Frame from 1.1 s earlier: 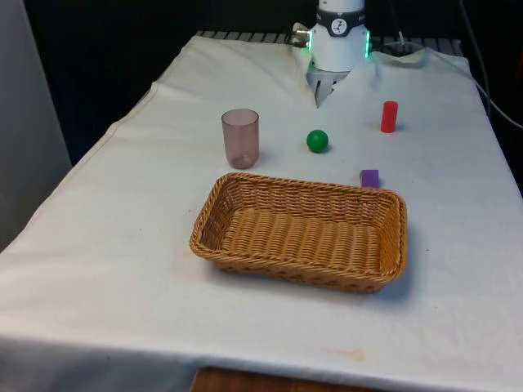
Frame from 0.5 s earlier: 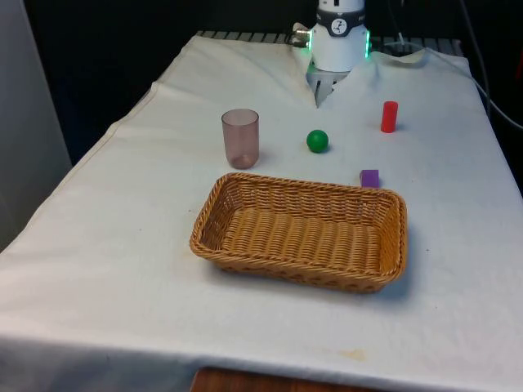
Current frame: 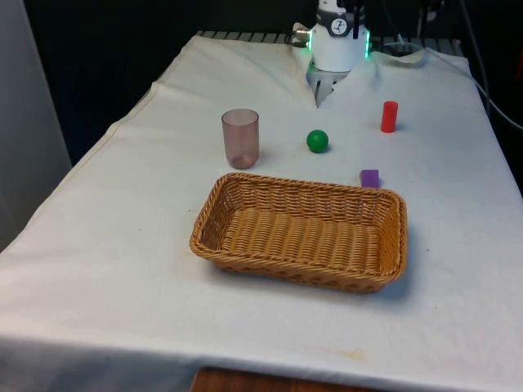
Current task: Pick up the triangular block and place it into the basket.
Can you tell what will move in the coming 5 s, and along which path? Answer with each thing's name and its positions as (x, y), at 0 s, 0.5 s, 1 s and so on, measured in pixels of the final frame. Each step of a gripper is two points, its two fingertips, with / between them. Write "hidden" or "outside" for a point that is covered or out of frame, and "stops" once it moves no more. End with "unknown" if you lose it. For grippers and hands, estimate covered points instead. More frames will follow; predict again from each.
purple triangular block: (369, 180) (369, 180) (369, 180) (369, 180) (369, 180) (369, 180) (369, 180) (370, 180) (373, 176) (375, 173) (377, 168)
black two-finger gripper: (355, 38)/(421, 38) (356, 62)/(419, 63) (357, 85)/(417, 86) (357, 108)/(414, 110) (356, 125)/(412, 127) (354, 137)/(410, 140) (352, 154)/(407, 158) (351, 169)/(403, 173) (356, 169)/(397, 172) (362, 168)/(392, 171) (366, 166)/(388, 168)

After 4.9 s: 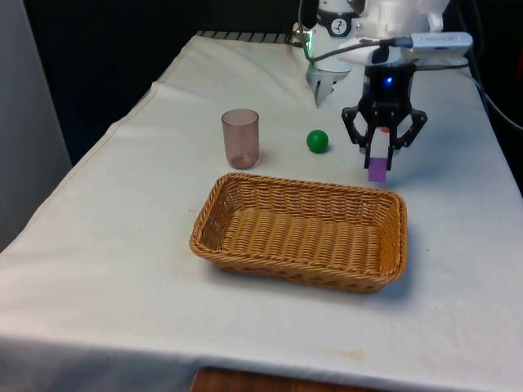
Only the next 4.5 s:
purple triangular block: (378, 170) (376, 158) (371, 147) (357, 150) (333, 173) (293, 207) (302, 220) (311, 234) (315, 239) (315, 239)
black two-finger gripper: (366, 168)/(388, 170) (364, 157)/(388, 159) (359, 146)/(384, 147) (345, 149)/(370, 151) (321, 171)/(346, 174) (283, 204)/(306, 207) (273, 209)/(312, 215) (262, 213)/(317, 222) (260, 201)/(322, 209) (262, 182)/(327, 189)

